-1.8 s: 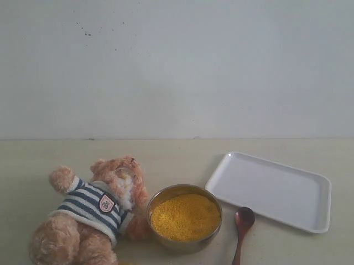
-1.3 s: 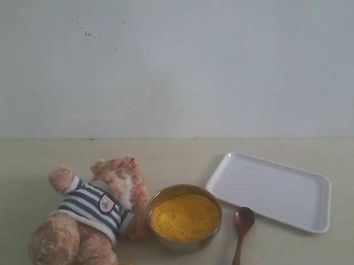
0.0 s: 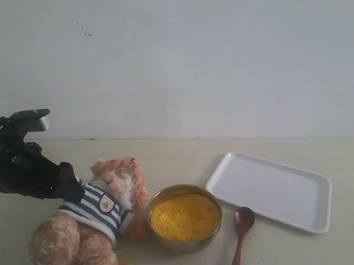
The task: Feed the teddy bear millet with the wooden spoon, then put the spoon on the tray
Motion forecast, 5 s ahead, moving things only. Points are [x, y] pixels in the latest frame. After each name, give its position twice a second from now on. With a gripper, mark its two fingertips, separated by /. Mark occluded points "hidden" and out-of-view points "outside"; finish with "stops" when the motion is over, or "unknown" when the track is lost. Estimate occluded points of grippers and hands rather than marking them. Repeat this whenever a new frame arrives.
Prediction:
teddy bear in striped sweater: [91, 213] [91, 213] [91, 208] [73, 218] [65, 229] stops
robot's left gripper: [52, 194]/[86, 198] [71, 206]/[101, 208] [87, 210]/[100, 210] [47, 217]/[58, 214] outside/[41, 262] stops

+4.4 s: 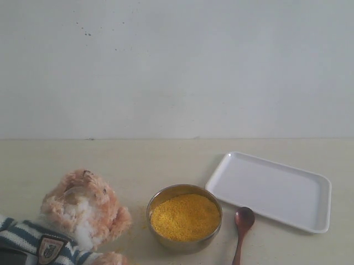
robot's right gripper: outside outside [349, 221]/[350, 221] [294, 242]/[294, 241] [296, 255]/[296, 255] outside [227, 256]/[266, 261] [220, 262]/outside outside outside outside

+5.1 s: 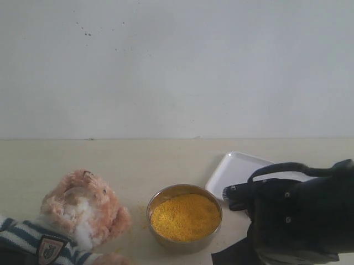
robot's right gripper: outside/[278, 264] [296, 244]/[306, 239] [274, 234]/[282, 224] [256, 213]/[258, 201] [252, 221]/[253, 209] [252, 220]/[254, 208] [251, 217]/[253, 205] [248, 208]/[248, 196] [244, 205]/[242, 194] [242, 209]/[239, 198] [241, 207]/[239, 197]

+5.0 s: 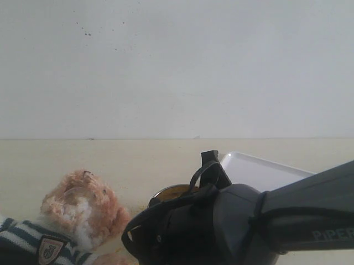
dark wooden spoon: hidden hidden [213, 196] hidden hidden [215, 230] [214, 231] [213, 231] [213, 230] [213, 228] [209, 226]
robot's right gripper: [241, 207]/[238, 196] [238, 200]/[235, 190] [240, 194]/[236, 184] [247, 215]/[244, 204] [247, 229]/[247, 217] [234, 242]/[237, 231] [241, 249]/[246, 239] [236, 253]/[242, 244] [240, 247]/[246, 238] [235, 248]/[241, 240] [229, 249]/[236, 241]

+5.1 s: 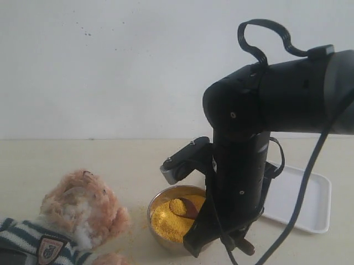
dark wooden spoon: [209, 226] [210, 222] [212, 222] [210, 224] [216, 221] [223, 215] [218, 222] [198, 231] [171, 221] [139, 218] [129, 213]
robot's right gripper: [228, 247]/[236, 239] [229, 245]/[236, 237] [233, 243]/[240, 235] [228, 246]/[235, 239] [235, 242]/[243, 234] [240, 238]/[247, 230] [235, 243]/[243, 236] [225, 253]/[232, 243] [201, 256]/[208, 244] [166, 240]/[174, 227] [159, 247]/[166, 233]

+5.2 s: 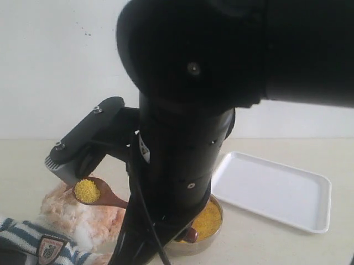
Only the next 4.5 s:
dark wooden spoon: [131, 209] [123, 215] [115, 210] hidden hidden hidden hidden [117, 185] hidden hidden
robot's right gripper: [164, 236]/[171, 222] [150, 238]/[157, 225] [138, 229]/[143, 216] [161, 226]/[163, 212] [149, 207]/[150, 194] [162, 210]/[162, 197] [160, 196]/[161, 183] [162, 192]/[162, 179] [157, 191]/[157, 178] [229, 177]/[234, 166]

